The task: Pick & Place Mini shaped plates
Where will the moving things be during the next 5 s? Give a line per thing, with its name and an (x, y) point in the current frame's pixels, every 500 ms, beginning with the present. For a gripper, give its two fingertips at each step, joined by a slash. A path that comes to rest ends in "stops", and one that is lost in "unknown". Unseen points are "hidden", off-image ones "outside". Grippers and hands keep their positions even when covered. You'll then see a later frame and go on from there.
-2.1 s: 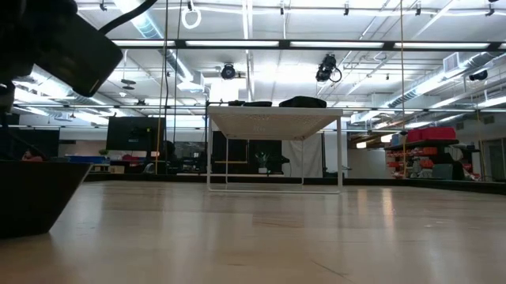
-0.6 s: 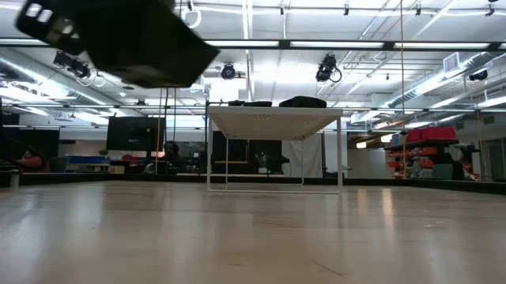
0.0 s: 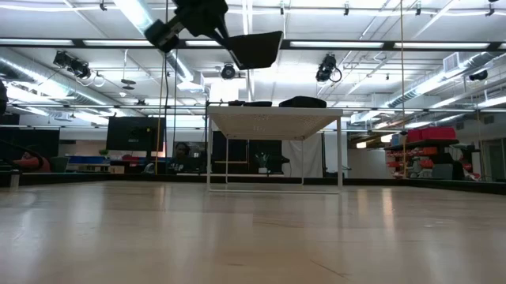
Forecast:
small black square dish: (255, 50) (263, 47) (273, 42) (274, 44) (278, 54) (285, 78) (289, 97) (289, 104) (289, 106) hidden hidden
robot's left gripper: (229, 50)/(229, 50) (245, 48)/(245, 47) (256, 44)/(256, 44) (260, 44)/(261, 44) (261, 53)/(261, 53) (270, 77)/(271, 76) (276, 99)/(276, 99) (275, 104)/(275, 103) (272, 106)/(274, 105) (271, 110)/(275, 107) (276, 99)/(281, 95)

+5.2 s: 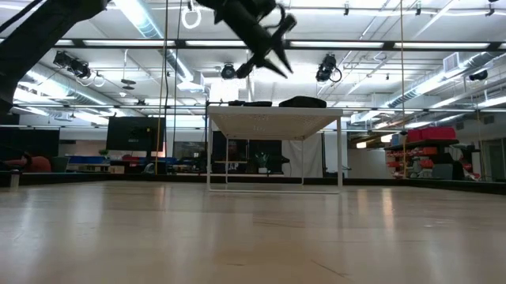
robot's left gripper: (286, 79)/(291, 75) (314, 47)/(314, 47) (301, 49)/(301, 48) (236, 42)/(236, 42) (186, 64)/(186, 64) (152, 50)/(152, 50) (120, 77)/(120, 77) (115, 80)/(115, 80) (112, 59)/(112, 59) stops

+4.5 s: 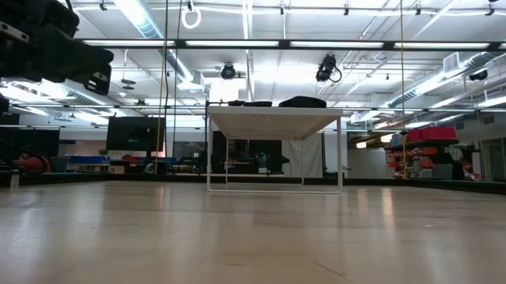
robot's right gripper: outside outside outside outside outside outside (412, 14)/(411, 16) (402, 45)/(401, 46) (401, 64)/(400, 65) (400, 72)/(399, 73) (400, 72)/(399, 73)

